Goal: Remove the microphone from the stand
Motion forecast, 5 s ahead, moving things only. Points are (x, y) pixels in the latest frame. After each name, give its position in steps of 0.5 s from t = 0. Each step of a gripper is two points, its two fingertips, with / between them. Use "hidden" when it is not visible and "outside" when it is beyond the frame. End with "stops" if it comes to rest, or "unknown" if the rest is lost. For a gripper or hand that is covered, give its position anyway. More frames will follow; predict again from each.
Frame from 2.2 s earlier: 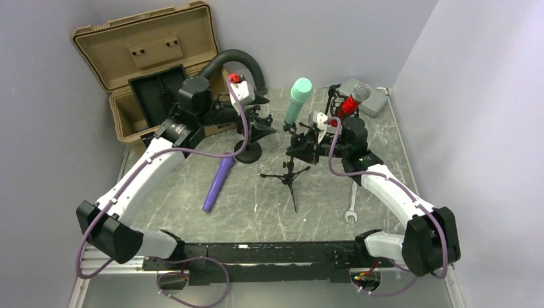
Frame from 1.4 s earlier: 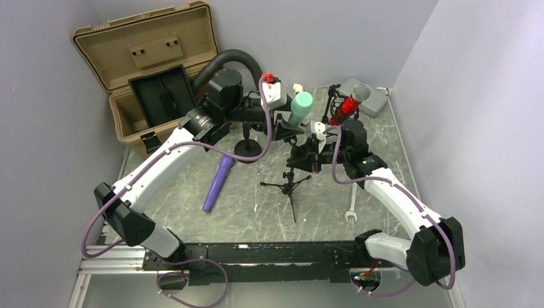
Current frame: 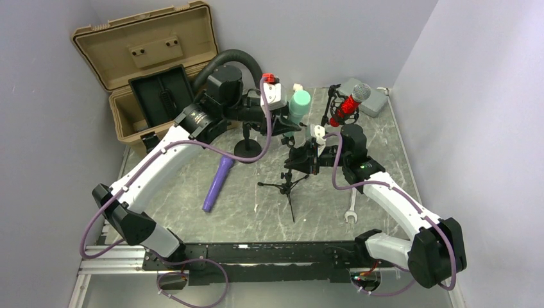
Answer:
green microphone: (297, 113) (293, 111) (252, 129) (206, 151) (202, 167) (202, 178) (204, 184) (210, 188) stops
black tripod stand with clip: (287, 173) (287, 173) (288, 170) (289, 168) (289, 167) (290, 167) (290, 167) (290, 167) (290, 167) (289, 163) (287, 158)
robot's left gripper: (302, 117)/(302, 128) (304, 113)/(304, 125) (239, 110)/(244, 121) (207, 154)/(213, 157) (201, 170)/(208, 172) (199, 180)/(206, 181) (202, 189)/(209, 190) (206, 191)/(215, 191) (205, 190)/(216, 191) (200, 182)/(215, 184) (200, 156)/(214, 164)

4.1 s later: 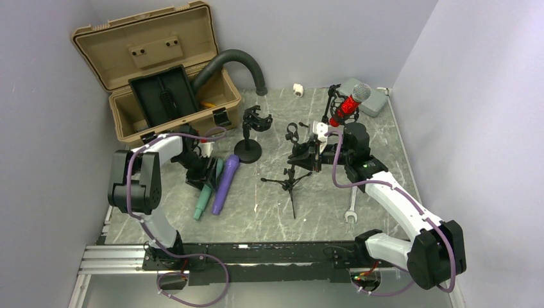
black tripod stand with clip: (290, 167) (288, 162) (287, 157) (285, 153) (283, 152) (282, 152) (282, 151) (271, 138) (268, 127) (270, 119) (271, 117)
robot's left gripper: (204, 190)/(216, 190) (199, 180)/(214, 182) (209, 144)/(222, 157) (265, 120)/(271, 144) (286, 127)/(288, 147) (292, 140)/(292, 154) (297, 149)/(297, 149) (287, 139)/(287, 139) (277, 106)/(277, 107) (282, 106)/(282, 106) (284, 111)/(284, 112)
robot's right gripper: (288, 161)/(288, 158) (288, 161)/(289, 158) (289, 157)/(289, 154) (284, 138)/(284, 136) (283, 133)/(283, 131) (283, 132)/(283, 130) (283, 131)/(282, 129) (285, 139)/(288, 119) (281, 142)/(282, 127) (269, 145)/(269, 133) (267, 140)/(267, 139)

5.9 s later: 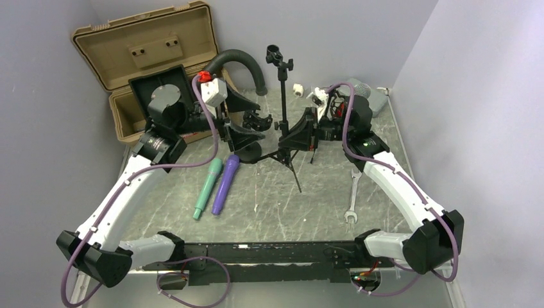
robot's left gripper: (259, 106)/(265, 133) (279, 118)/(281, 138) (282, 131)/(282, 134) (283, 131)/(280, 140) (278, 116)/(283, 142) (281, 135)/(281, 136) (281, 129)/(283, 144) (283, 130)/(284, 136) (285, 133)/(284, 140) (269, 117)/(273, 139) (279, 125)/(282, 146)

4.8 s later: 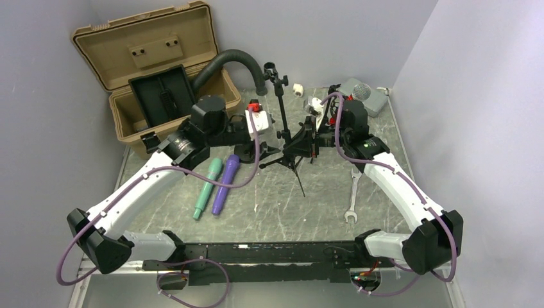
black tripod stand with clip: (286, 129) (286, 129) (286, 129) (287, 145) (287, 146) (286, 145) (286, 145) (286, 143) (286, 137) (287, 130) (290, 128)
robot's left gripper: (275, 122)/(280, 149) (282, 132)/(283, 136) (281, 135)/(282, 138) (265, 122)/(269, 144) (252, 100)/(263, 130) (271, 120)/(279, 141) (286, 122)/(291, 139) (295, 132)/(295, 134) (294, 125)/(295, 129) (293, 121)/(294, 124) (298, 118)/(300, 121)
robot's right gripper: (283, 149)/(283, 147) (283, 147)/(283, 145) (283, 148)/(283, 145) (284, 148)/(284, 145) (284, 148)/(284, 146) (283, 148)/(283, 146) (282, 148)/(282, 145) (283, 146)/(283, 144) (284, 152)/(289, 131) (296, 151)/(304, 129) (298, 155)/(306, 133)

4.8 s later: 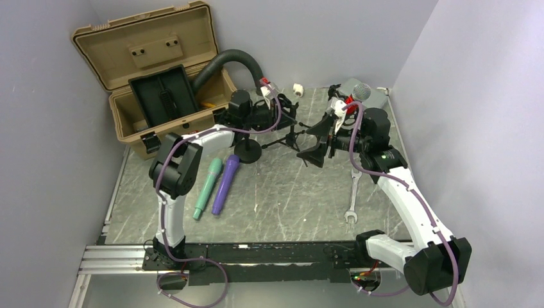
robot's left gripper: (296, 119)/(297, 122) (300, 119)/(301, 122) (300, 119)/(301, 122) (300, 122)/(301, 126) (300, 132)/(301, 135) (299, 130)/(301, 134) (294, 125)/(300, 139) (286, 108)/(296, 127) (281, 96)/(291, 117) (295, 81)/(302, 105) (316, 91)/(320, 113)
robot's right gripper: (297, 153)/(306, 132) (299, 156)/(307, 135) (300, 156)/(308, 134) (302, 154)/(312, 132) (302, 154)/(312, 132) (307, 142)/(321, 122) (312, 133)/(328, 112) (320, 130)/(340, 109) (328, 148)/(349, 131) (328, 157)/(348, 143) (330, 162)/(349, 148)

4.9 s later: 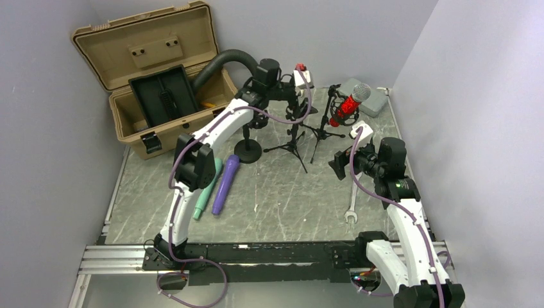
red glitter microphone: (349, 105) (349, 105) (352, 104) (355, 103) (359, 101) (370, 102) (356, 107) (320, 118) (307, 129) (306, 135) (307, 138)
black tripod stand with shock mount: (330, 121) (330, 121) (331, 121) (333, 121) (337, 124) (345, 131) (328, 141) (293, 153) (282, 159) (283, 163) (284, 165)
robot's left gripper: (315, 89)/(318, 111) (326, 94)/(330, 110) (335, 101)/(336, 109) (338, 105)/(338, 105) (341, 102)/(341, 102) (351, 110)/(351, 110) (336, 113)/(336, 113) (293, 125)/(293, 126) (285, 139)/(286, 139) (287, 139)/(287, 139) (290, 145)/(290, 145)
robot's right gripper: (330, 162)/(349, 148) (329, 163)/(349, 149) (330, 163)/(350, 149) (331, 164)/(351, 150) (340, 157)/(363, 145) (348, 158)/(374, 142) (348, 162)/(374, 144) (327, 172)/(342, 149) (319, 150)/(329, 129) (306, 150)/(310, 128) (299, 149)/(302, 130)

